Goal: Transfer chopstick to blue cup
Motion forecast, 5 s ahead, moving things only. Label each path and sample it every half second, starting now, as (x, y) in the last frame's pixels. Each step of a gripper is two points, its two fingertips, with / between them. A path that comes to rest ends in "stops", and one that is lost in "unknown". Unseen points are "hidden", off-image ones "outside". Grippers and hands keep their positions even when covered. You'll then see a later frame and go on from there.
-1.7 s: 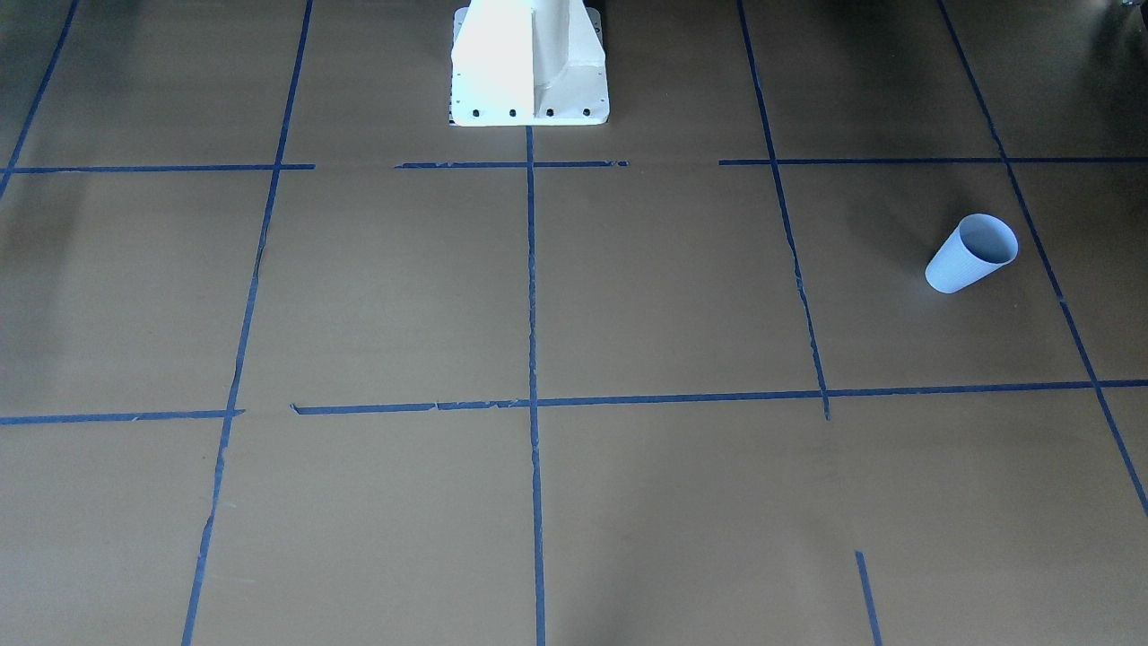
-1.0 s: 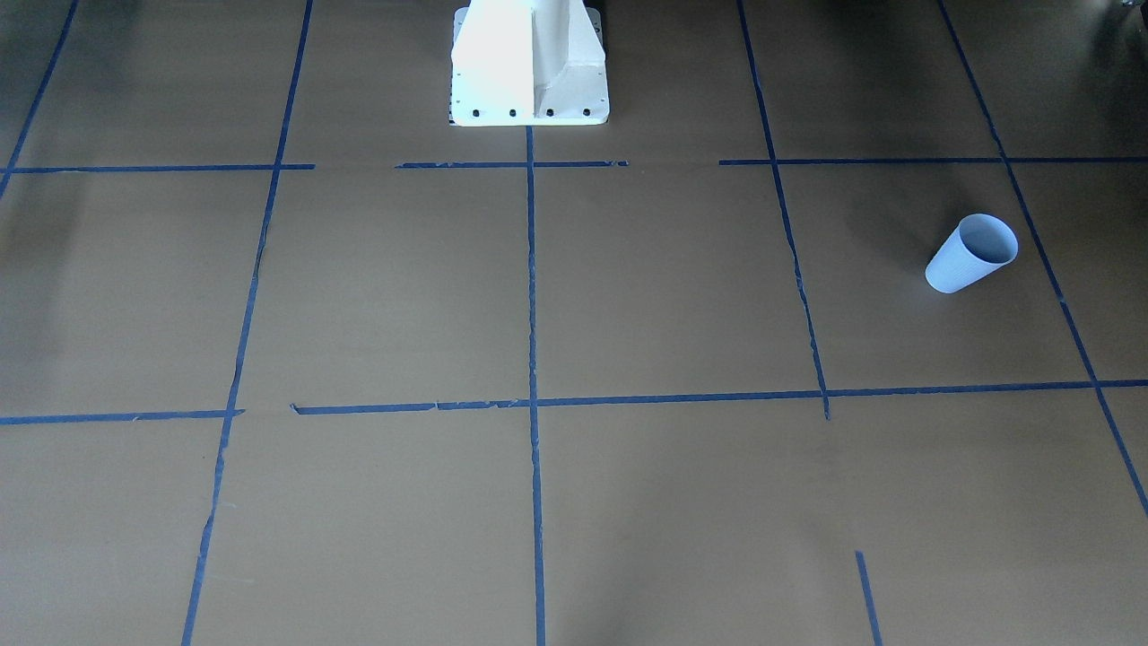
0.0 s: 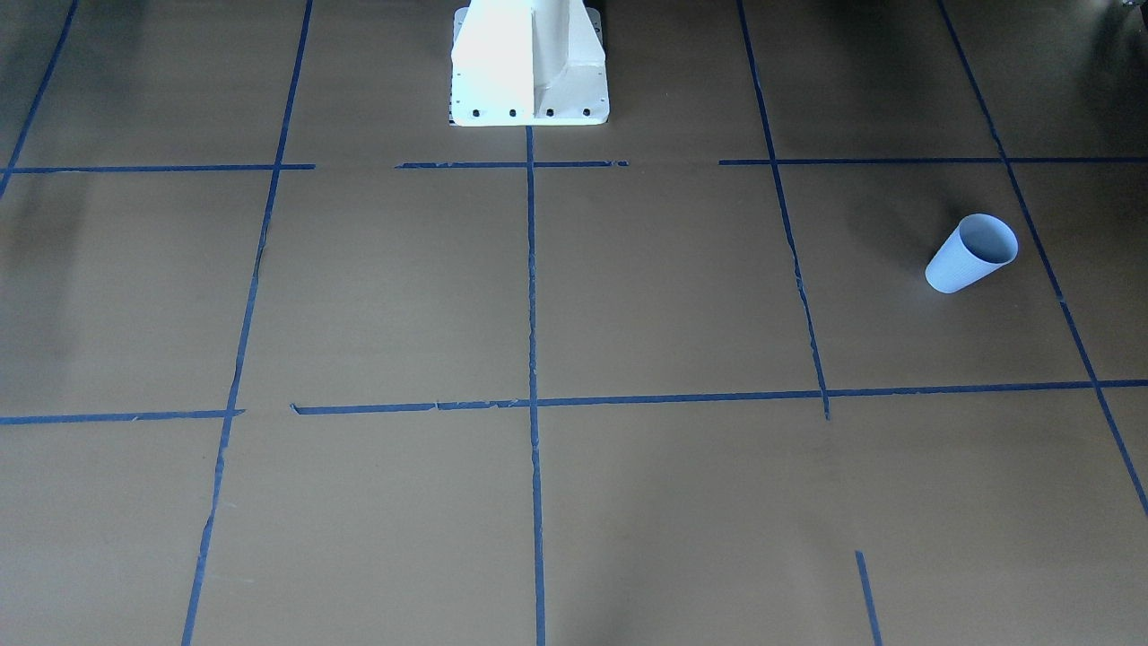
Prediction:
blue cup: (970, 253) (970, 253) (970, 253) (970, 253) (905, 264) (836, 275) (750, 282) (577, 260) (551, 264) (527, 268) (527, 271)
robot's left gripper: outside outside/(1091, 243) (1069, 258)/(1013, 251) (1037, 253)/(983, 243) (1003, 252)/(987, 249) (959, 263)/(956, 263) (770, 285)/(768, 284) (608, 257)/(605, 257) (563, 259)/(560, 259) (558, 263)/(555, 262) (558, 265)/(547, 264)

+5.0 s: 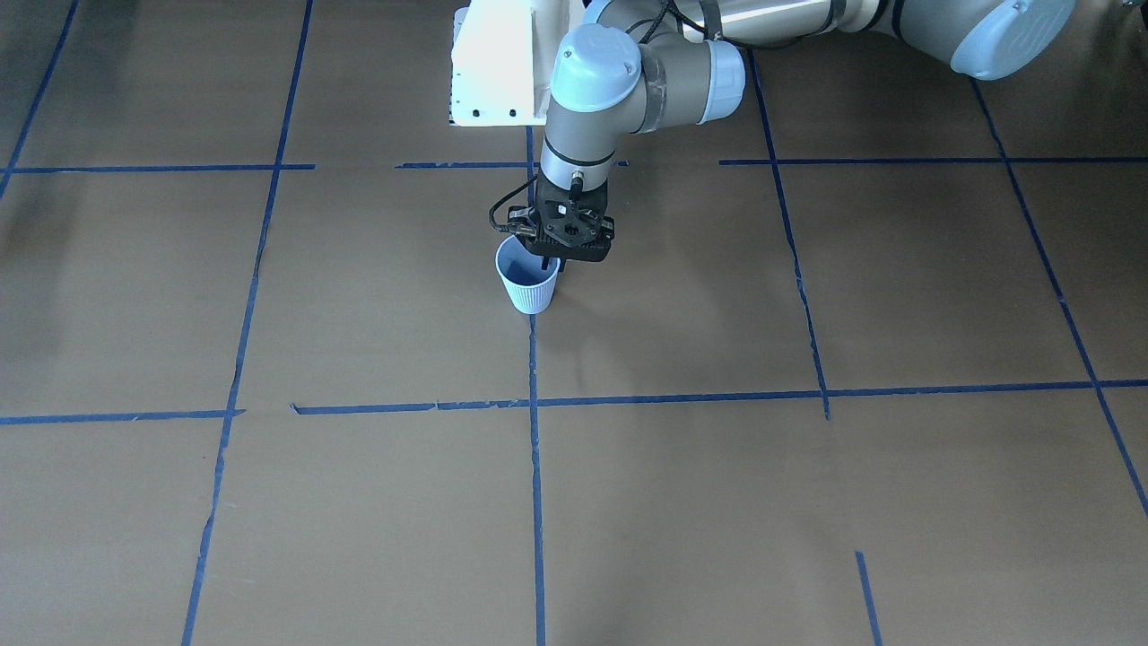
robot's left gripper: (558, 265)/(547, 264) (577, 261)/(525, 252) (642, 265)/(572, 256) (662, 276)/(591, 269) (667, 276)/(597, 270) stops

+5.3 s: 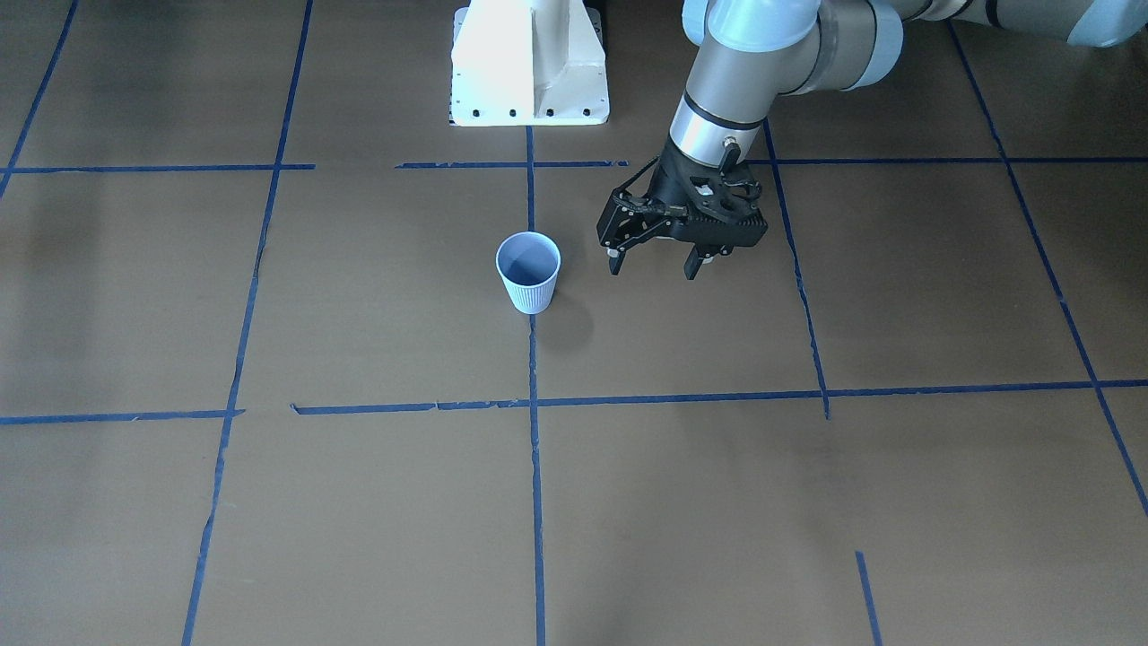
pink chopstick: hidden hidden (490, 217) (497, 226) (507, 240) (521, 274) (526, 284) stops
robot's left gripper: (683, 274)/(614, 269) (725, 297)/(656, 294) (744, 307)/(675, 306) (752, 308)/(683, 308) (752, 307)/(683, 307) (753, 305)/(684, 305) (844, 323)/(772, 319) (1039, 327)/(963, 311) outside outside outside
robot's right gripper: outside (182, 220)/(176, 224) (457, 211)/(450, 214) (493, 216)/(487, 219) (497, 234)/(490, 237) (519, 244)/(487, 256) (427, 258)/(356, 285) (180, 306)/(99, 332) outside outside outside

